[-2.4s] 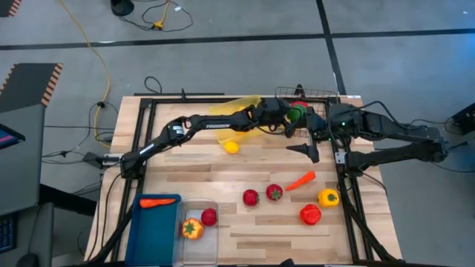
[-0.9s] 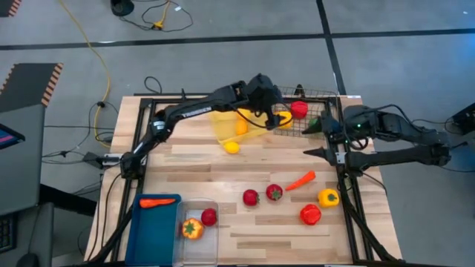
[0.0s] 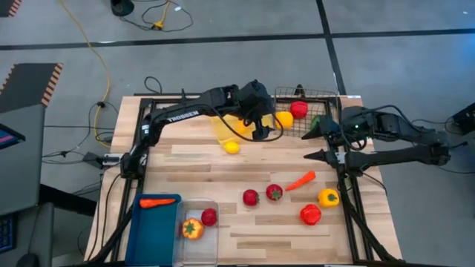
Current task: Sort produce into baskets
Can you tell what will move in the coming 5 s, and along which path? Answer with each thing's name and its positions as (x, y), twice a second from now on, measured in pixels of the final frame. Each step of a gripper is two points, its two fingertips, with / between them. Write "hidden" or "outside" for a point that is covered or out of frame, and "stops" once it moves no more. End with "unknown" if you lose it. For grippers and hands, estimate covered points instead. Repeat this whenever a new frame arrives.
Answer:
yellow bell pepper: (328, 198) (328, 198) (328, 198) (328, 198) (328, 198) (328, 198) hidden hidden (331, 196) (331, 192) (330, 185)
robot's left gripper: (269, 110)/(273, 129) (258, 117)/(261, 138) (239, 118)/(246, 137) (235, 124)/(242, 142) (235, 126)/(242, 144) (235, 126)/(242, 144) (235, 126)/(242, 144) (235, 126)/(242, 144) (236, 127)/(243, 145) (237, 130)/(243, 149) (237, 131)/(243, 149)
robot's right gripper: (303, 157)/(302, 139) (296, 160)/(295, 142) (309, 169)/(310, 152) (325, 184)/(322, 165) (327, 193)/(327, 175) (329, 203)/(327, 183) (329, 208)/(327, 187) (327, 208)/(325, 187) (329, 203)/(326, 182) (333, 200)/(331, 181) (334, 197)/(332, 181)

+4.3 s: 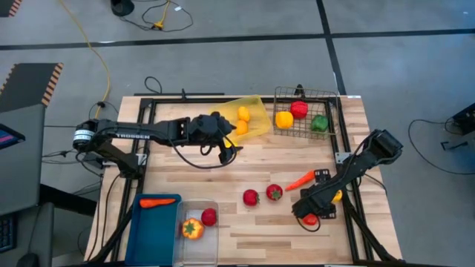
yellow bell pepper: (332, 195) (330, 188) (329, 181) hidden hidden (307, 111) stops
robot's right gripper: (330, 202)/(328, 181) (334, 199)/(332, 182) (330, 192)/(328, 175) (317, 174)/(315, 158) (308, 135)/(313, 119) (303, 112)/(312, 100) (302, 118)/(309, 106) (302, 120)/(309, 106) (302, 121)/(310, 106) (308, 115)/(316, 99) (311, 116)/(319, 100)

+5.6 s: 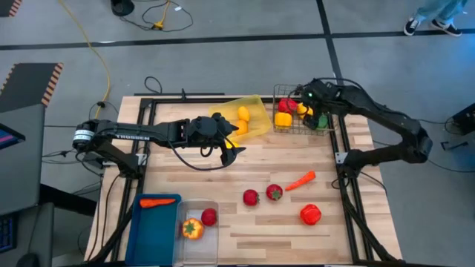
yellow lemon: (232, 147) (232, 147) (232, 147) (232, 147) (232, 147) hidden hidden (232, 147) (232, 148) (240, 143) (243, 133)
robot's left gripper: (239, 129)/(245, 148) (237, 128)/(244, 147) (234, 132)/(238, 152) (236, 139)/(238, 158) (235, 141)/(237, 158) (233, 142)/(236, 158) (232, 139)/(235, 154) (230, 140)/(233, 153) (233, 144)/(234, 152) (239, 144)/(240, 151) (245, 123)/(246, 131)
robot's right gripper: (307, 115)/(318, 99) (295, 132)/(303, 115) (289, 140)/(295, 121) (286, 142)/(292, 122) stops

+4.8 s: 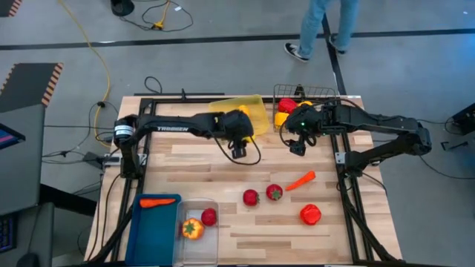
yellow lemon: (247, 136) (236, 128) (225, 119) (219, 113) (220, 112) (220, 112) (220, 112) (220, 112) (220, 112) (220, 112) hidden
robot's left gripper: (246, 133)/(248, 141) (235, 110)/(237, 117) (229, 101)/(233, 112) (229, 101)/(234, 113) (232, 104)/(236, 117) (233, 106)/(237, 119) (233, 106)/(237, 119) (233, 106)/(237, 119) (233, 106)/(237, 119) (236, 107)/(240, 120) (255, 121)/(257, 134)
robot's right gripper: (285, 142)/(291, 122) (286, 142)/(291, 123) (286, 142)/(291, 123) (292, 160)/(294, 140) (303, 177)/(304, 158) (309, 180)/(310, 164) (312, 183)/(312, 168) (310, 184)/(311, 169) (312, 182)/(313, 171) (312, 181)/(312, 173) (309, 175)/(311, 168)

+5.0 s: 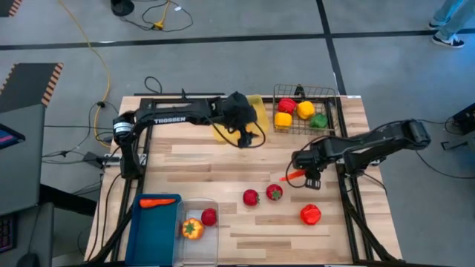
orange carrot: (296, 174) (286, 167) (276, 159) (266, 152) (265, 152) (258, 152) (231, 159) (199, 176) (183, 193) (167, 209) (161, 216)
robot's left gripper: (255, 121)/(257, 134) (265, 141)/(265, 156) (265, 144)/(265, 160) (265, 146)/(265, 156) (265, 149)/(265, 153) (263, 149)/(263, 153) (234, 155)/(234, 159) (191, 173)/(192, 177) (161, 202)/(162, 206) (152, 207)/(155, 214) (153, 206)/(157, 217)
robot's right gripper: (309, 175)/(311, 168) (287, 164)/(289, 157) (273, 159)/(275, 152) (271, 159)/(274, 152) (271, 159)/(273, 151) (272, 163)/(275, 153) stops

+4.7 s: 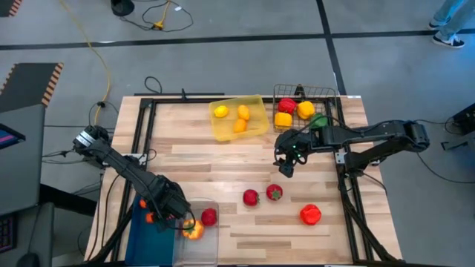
robot's left gripper: (153, 207)/(157, 216) (152, 207)/(156, 218) (154, 205)/(158, 216) (159, 199)/(163, 210) (173, 177)/(178, 188) (194, 172)/(197, 183) (196, 168)/(199, 179) stops
robot's right gripper: (273, 164)/(276, 154) (274, 165)/(277, 154) (274, 166)/(277, 156) (275, 170)/(277, 160) (277, 180)/(278, 169) (282, 197)/(281, 184) (280, 199)/(279, 187) (281, 201)/(281, 189) (282, 204)/(281, 186) (276, 204)/(274, 186) (271, 205)/(270, 187)

